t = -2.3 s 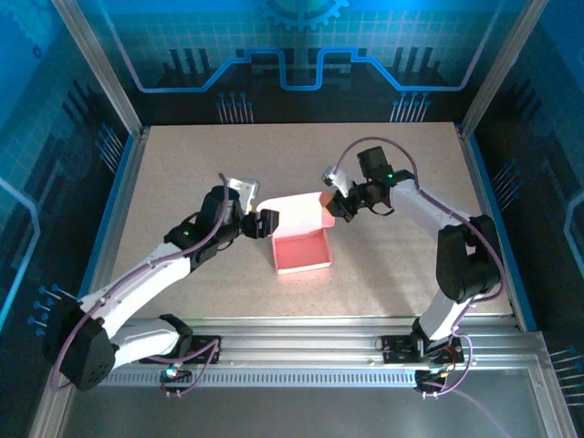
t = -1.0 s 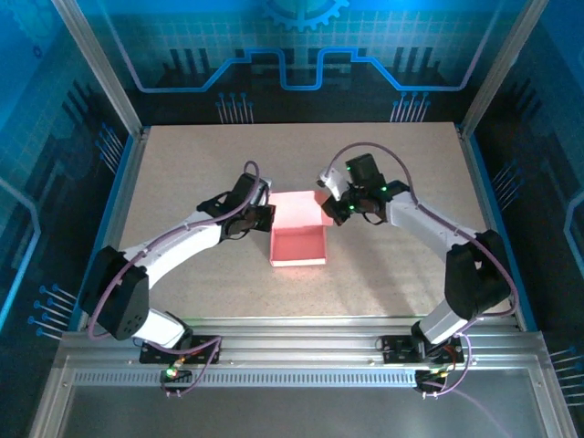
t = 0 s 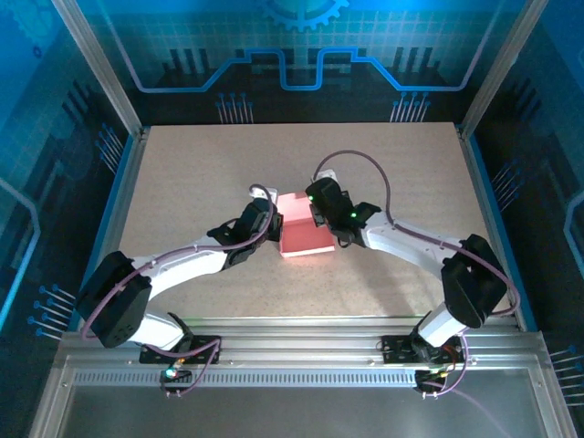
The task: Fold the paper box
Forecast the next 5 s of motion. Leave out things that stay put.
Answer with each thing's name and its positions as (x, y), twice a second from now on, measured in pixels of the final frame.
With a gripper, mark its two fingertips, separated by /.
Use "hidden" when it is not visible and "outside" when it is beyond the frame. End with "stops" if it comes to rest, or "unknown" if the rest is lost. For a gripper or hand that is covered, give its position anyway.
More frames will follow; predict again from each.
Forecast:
pink paper box: (304, 225) (303, 226) (302, 227) (300, 236) (304, 231) (304, 229) (304, 228) (308, 228) (312, 228) stops
robot's left gripper: (274, 215)/(274, 215) (276, 215)/(276, 215) (277, 215)/(277, 215) (278, 219)/(278, 219) (278, 221)/(278, 221) (277, 219)/(277, 219) (279, 221)/(280, 221) (284, 233)/(284, 233) (285, 232)/(285, 233) (286, 232)/(286, 232) (274, 231)/(296, 241)
robot's right gripper: (327, 201)/(327, 201) (328, 207)/(329, 207) (329, 212)/(329, 212) (329, 227)/(330, 227) (331, 212)/(331, 212) (328, 209)/(329, 209) (331, 219)/(332, 219) (322, 234)/(338, 233) (325, 248)/(351, 243) (342, 208)/(370, 203) (311, 211)/(335, 204)

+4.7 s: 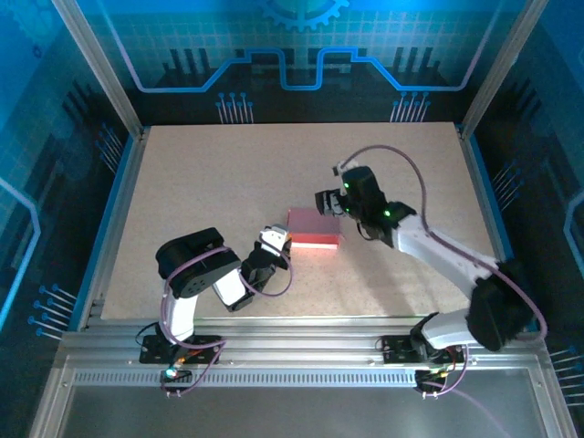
robot's left gripper: (284, 233)/(287, 234) (270, 235)/(297, 250) (283, 244)/(304, 267) (274, 229)/(295, 249) (289, 226)/(303, 237) (296, 231)/(307, 241) (296, 227)/(315, 239) (280, 217)/(306, 222) (284, 226)/(300, 226) (281, 228)/(292, 227) (285, 226)/(290, 225)
robot's right gripper: (322, 196)/(349, 190) (310, 216)/(334, 209) (310, 219)/(332, 213) (309, 217)/(331, 209) (317, 211)/(340, 206) (329, 238)/(352, 234) (322, 236)/(342, 237) (321, 236)/(340, 238) (319, 235)/(339, 238) (326, 226)/(345, 233) (322, 226)/(339, 235)

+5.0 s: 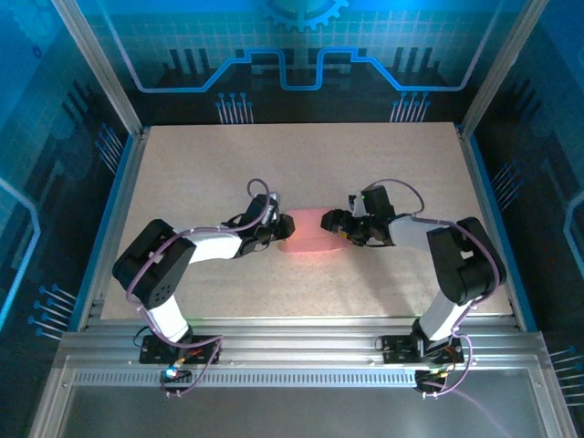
pink paper box: (310, 231) (307, 225) (307, 223) (306, 223) (305, 220) (313, 214) (325, 204) (328, 205) (325, 210) stops
robot's left gripper: (285, 226)/(290, 225) (282, 222)/(287, 221) (284, 221)/(288, 220) (280, 223)/(284, 221) (275, 226)/(286, 221) (252, 214)/(277, 223) (258, 196)/(278, 225) (294, 201)/(300, 228) (302, 206)/(305, 224) (304, 211)/(306, 222) (304, 211)/(306, 222)
robot's right gripper: (322, 225)/(339, 235) (320, 219)/(333, 230) (327, 215)/(346, 228) (321, 219)/(336, 232) (319, 219)/(326, 225) (326, 213)/(332, 219) (349, 201)/(353, 208) (347, 204)/(350, 211) (345, 208)/(348, 215) (344, 209)/(347, 217) (343, 202)/(351, 217)

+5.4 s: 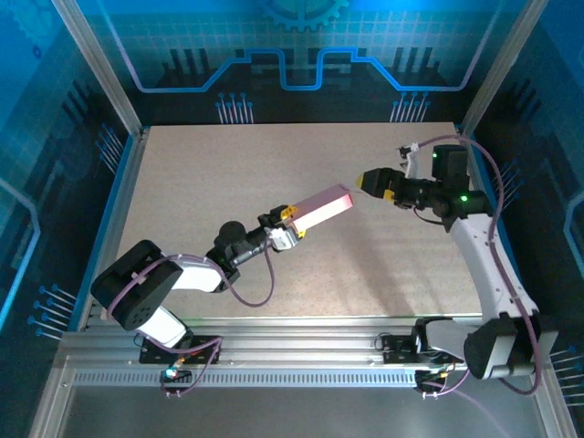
pink paper box: (318, 209) (311, 216) (306, 222) (306, 223) (305, 225) (304, 226) (304, 228) (304, 230) (305, 232) (306, 236) (308, 239)
robot's left gripper: (298, 210)/(304, 223) (289, 221)/(294, 233) (289, 227)/(293, 239) (288, 229)/(292, 240) (287, 229)/(291, 240) (286, 230)/(291, 241) (286, 231)/(291, 241) (285, 231)/(291, 241) (286, 233)/(291, 243) (287, 240)/(291, 250) (287, 237)/(295, 256)
robot's right gripper: (358, 182)/(375, 190) (349, 200)/(364, 185) (336, 195)/(346, 183) (334, 195)/(335, 194) (332, 198)/(332, 198) (331, 205)/(332, 204) (332, 212)/(332, 212) (325, 216)/(336, 211) (319, 200)/(339, 190) (321, 210)/(341, 204) (317, 217)/(337, 213)

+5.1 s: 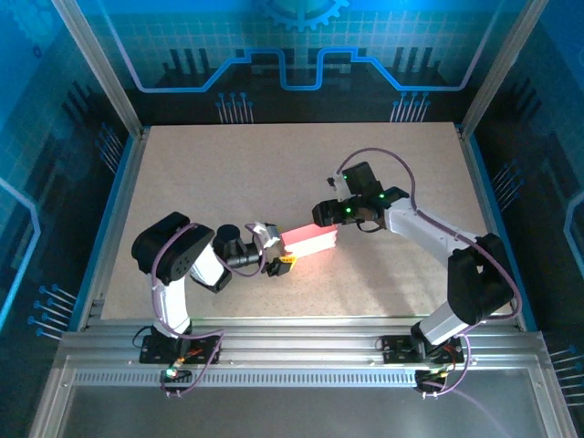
robot's left gripper: (285, 235)/(295, 258) (270, 232)/(286, 256) (251, 227)/(274, 249) (253, 219)/(278, 239) (274, 222)/(286, 231) (274, 231)/(282, 238) (275, 231)/(283, 238) (275, 233)/(282, 239) (275, 234)/(278, 236) (277, 232)/(277, 232) (278, 231)/(278, 231)

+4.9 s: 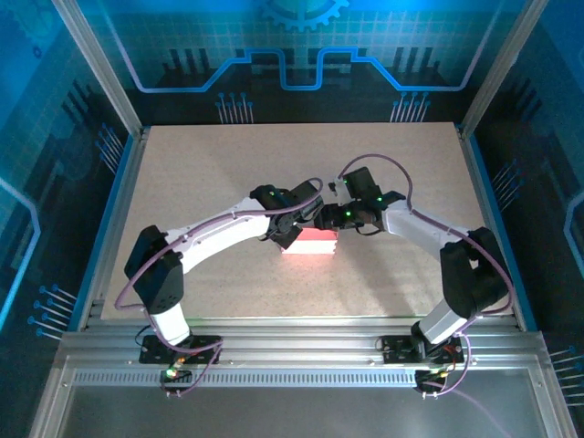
robot's left gripper: (277, 231)/(277, 231) (279, 228)/(279, 228) (276, 228)/(281, 230) (271, 226)/(285, 236) (260, 220)/(277, 237) (275, 216)/(282, 233) (281, 218)/(284, 227) (284, 219)/(285, 223) (286, 221)/(286, 221) stops
robot's right gripper: (317, 222)/(335, 220) (316, 223)/(335, 221) (316, 224)/(334, 221) (316, 224)/(334, 222) (316, 225)/(334, 222) (316, 225)/(334, 223) (316, 225)/(334, 223) (316, 226)/(334, 223) (317, 225)/(336, 222) (333, 227)/(360, 223) (333, 243)/(351, 240)

